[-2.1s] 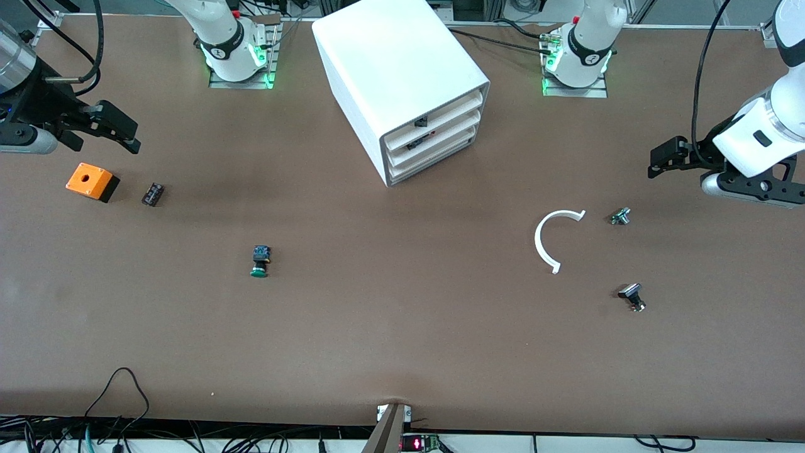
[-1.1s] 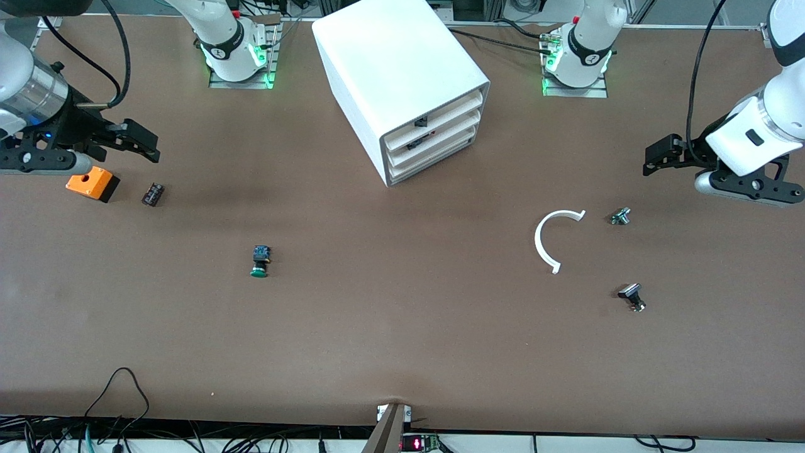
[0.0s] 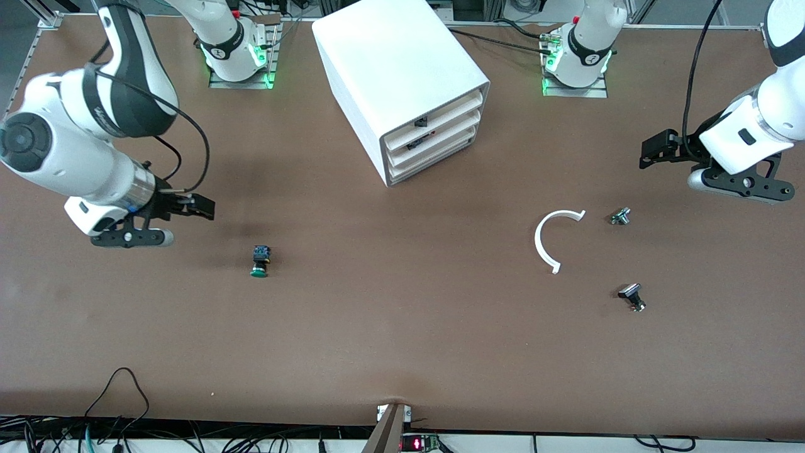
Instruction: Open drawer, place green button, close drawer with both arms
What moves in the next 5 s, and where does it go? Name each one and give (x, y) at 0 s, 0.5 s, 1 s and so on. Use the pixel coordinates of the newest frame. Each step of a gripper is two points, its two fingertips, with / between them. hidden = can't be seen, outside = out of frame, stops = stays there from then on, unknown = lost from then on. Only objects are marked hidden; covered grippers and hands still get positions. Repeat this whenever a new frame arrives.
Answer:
green push button: (260, 262) (260, 262) (260, 262) (260, 262) (263, 263) (271, 266) (278, 269) (291, 271) (312, 272) (345, 254) (382, 232)
white drawer: (421, 145) (421, 145) (421, 145) (421, 145) (421, 145) (421, 145) (421, 145) (423, 147) (427, 151) (432, 158) (438, 165)
robot's left gripper: (641, 164)/(689, 174) (636, 154)/(683, 164) (562, 138)/(594, 152) (507, 163)/(518, 179) (483, 160)/(484, 177) (459, 149)/(463, 166) (452, 137)/(454, 151) (448, 139)/(448, 143) (453, 151)/(453, 154) (468, 173)/(469, 176) (475, 176)/(475, 186)
robot's right gripper: (171, 216)/(211, 216) (203, 231)/(239, 228) (229, 244)/(262, 241) (245, 253)/(277, 248) (249, 255)/(278, 249) (255, 256)/(269, 253) (260, 263)/(274, 260) (286, 263)/(301, 261) (306, 262)/(321, 260) (337, 261)/(353, 260) (388, 234)/(405, 235)

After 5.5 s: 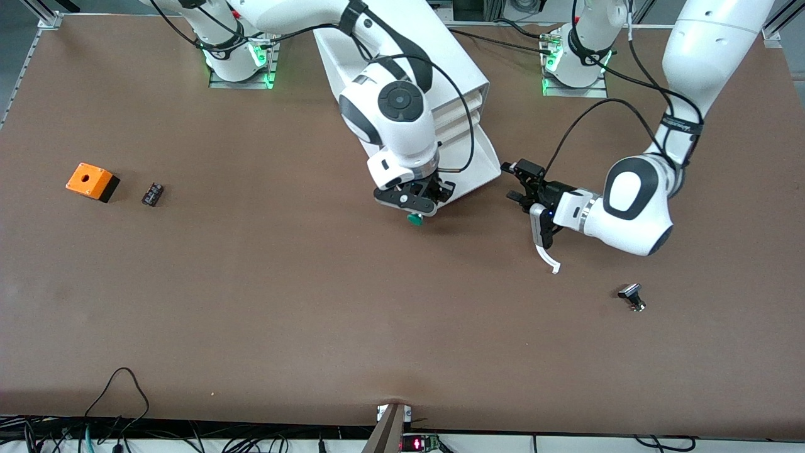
green push button: (419, 210) (425, 202) (432, 194) (438, 187) stops
robot's left gripper: (500, 167)/(505, 192) (533, 168)/(551, 191) (573, 171)/(603, 191) (631, 169)/(674, 186) (641, 170)/(689, 176) (635, 174)/(680, 172) (607, 198)/(648, 189) (546, 210)/(581, 193) (504, 235)/(536, 218) (458, 219)/(487, 202) (455, 216)/(483, 200)
robot's right gripper: (419, 199)/(434, 204) (432, 183)/(445, 191) (440, 176)/(452, 184) (435, 177)/(454, 190) (423, 184)/(455, 201) (341, 241)/(381, 249) (254, 240)/(298, 246) (179, 224)/(226, 230) (124, 187)/(172, 192) (98, 146)/(148, 151) (97, 135)/(146, 140)

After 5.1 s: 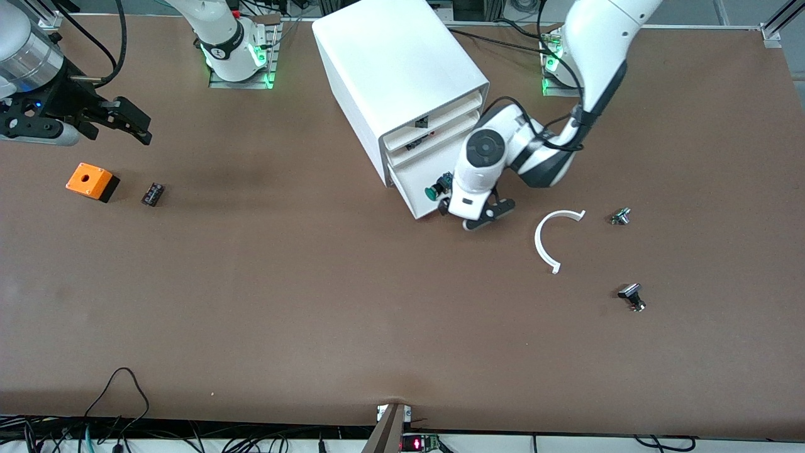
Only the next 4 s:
green push button: (440, 186) (429, 173) (421, 159) hidden hidden hidden hidden hidden hidden
white drawer: (444, 172) (434, 159) (423, 146) stops
robot's left gripper: (450, 211)/(479, 197) (434, 194)/(463, 181) (420, 174)/(450, 163) (416, 169)/(447, 160) (446, 191)/(481, 182) (517, 203)/(560, 200) (620, 181)/(669, 186) (669, 158)/(719, 165) (667, 157)/(716, 164)

